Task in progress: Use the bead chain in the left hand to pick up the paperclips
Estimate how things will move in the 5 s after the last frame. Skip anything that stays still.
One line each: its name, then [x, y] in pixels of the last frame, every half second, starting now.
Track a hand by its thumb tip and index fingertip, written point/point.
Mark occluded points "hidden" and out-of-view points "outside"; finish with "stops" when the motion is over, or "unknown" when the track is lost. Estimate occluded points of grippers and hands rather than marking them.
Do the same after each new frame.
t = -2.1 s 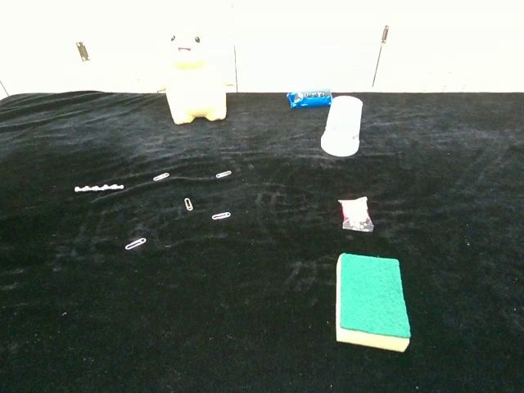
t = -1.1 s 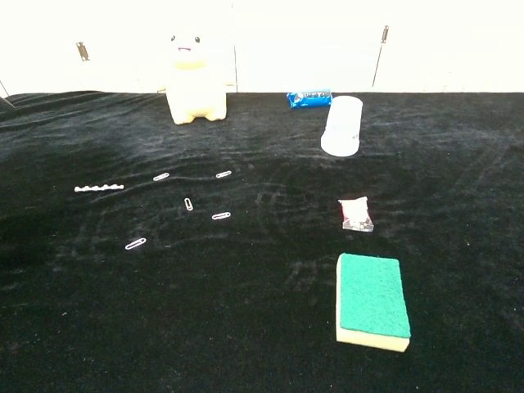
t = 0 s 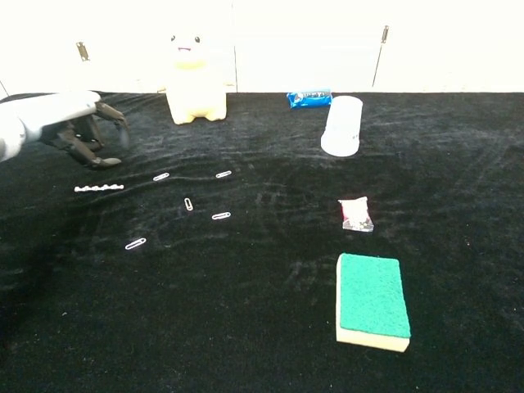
silver bead chain: [99, 188] [99, 188] [99, 188] [99, 188] [98, 188] [95, 186] [99, 165] [103, 150] [118, 149] [132, 177] [132, 195]
left robot hand: [120, 161]/[126, 147] [132, 175]/[138, 165] [131, 186]/[137, 176] [122, 192]/[126, 183] [116, 192]/[119, 184] [112, 188]/[115, 181] [107, 159]/[110, 152] [107, 142]/[110, 134] [120, 140]/[122, 130] [133, 169]/[134, 158] [134, 188]/[134, 176]

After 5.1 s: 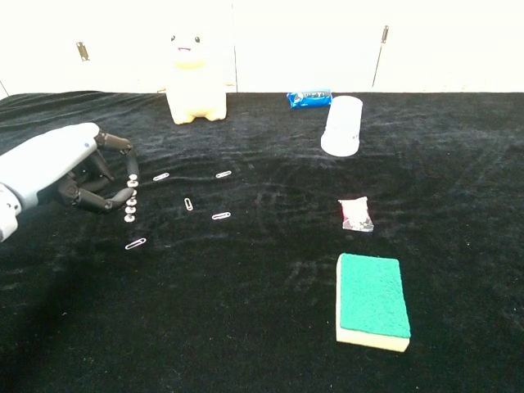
silver bead chain: [132, 198] [130, 212] [136, 213] [148, 182] [178, 181] [199, 182] [198, 182] [193, 181] [216, 189] [236, 193] [225, 180]
silver paperclip: [136, 244] [136, 243] [138, 233] [151, 204] [179, 202] [198, 204] [198, 203] [194, 202] [217, 211] [236, 215] [226, 203]
silver paperclip: [188, 204] [188, 204] [188, 204] [188, 204] [188, 204] [188, 204] [188, 202] [193, 203] [215, 213] [234, 217] [224, 204]
silver paperclip: [221, 216] [221, 216] [221, 216] [221, 216] [221, 216] [221, 216] [221, 216] [221, 216] [221, 216] [221, 215] [215, 205]
left robot hand: [133, 191]/[133, 179] [132, 204]/[133, 193] [136, 206]/[137, 194] [148, 174]/[150, 162] [180, 171]/[182, 161] [201, 172]/[203, 163] [199, 172]/[202, 163] [194, 170]/[197, 161] [217, 178]/[219, 169] [237, 181]/[239, 172] [225, 168]/[227, 159]

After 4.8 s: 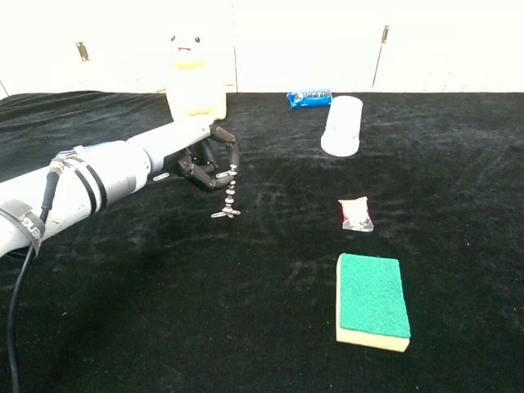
silver bead chain: [231, 189] [215, 167] [187, 128] [169, 141] [158, 148] [154, 152] [140, 139] [107, 133] [67, 157] [52, 185] [41, 228]
silver paperclip: [232, 211] [217, 189] [189, 149] [173, 163] [164, 169] [159, 173] [147, 160] [117, 156] [80, 180] [71, 197] [69, 224]
silver paperclip: [229, 213] [215, 191] [187, 151] [171, 164] [161, 170] [156, 174] [144, 162] [114, 159] [77, 184] [69, 200] [67, 225]
silver paperclip: [220, 214] [206, 191] [178, 151] [163, 165] [154, 171] [149, 175] [136, 163] [103, 161] [67, 186] [68, 201] [80, 223]
silver paperclip: [161, 177] [161, 177] [161, 177] [161, 177] [161, 177] [159, 174] [148, 162] [119, 158] [82, 182] [73, 198] [70, 224]
left robot hand: [232, 177]/[234, 168] [214, 154]/[217, 145] [186, 114]/[188, 106] [167, 128]/[169, 120] [156, 135]/[158, 127] [152, 140]/[154, 132] [138, 126]/[140, 118] [101, 120]/[104, 110] [61, 144]/[62, 135] [34, 139]/[33, 99] [6, 134]/[5, 48]

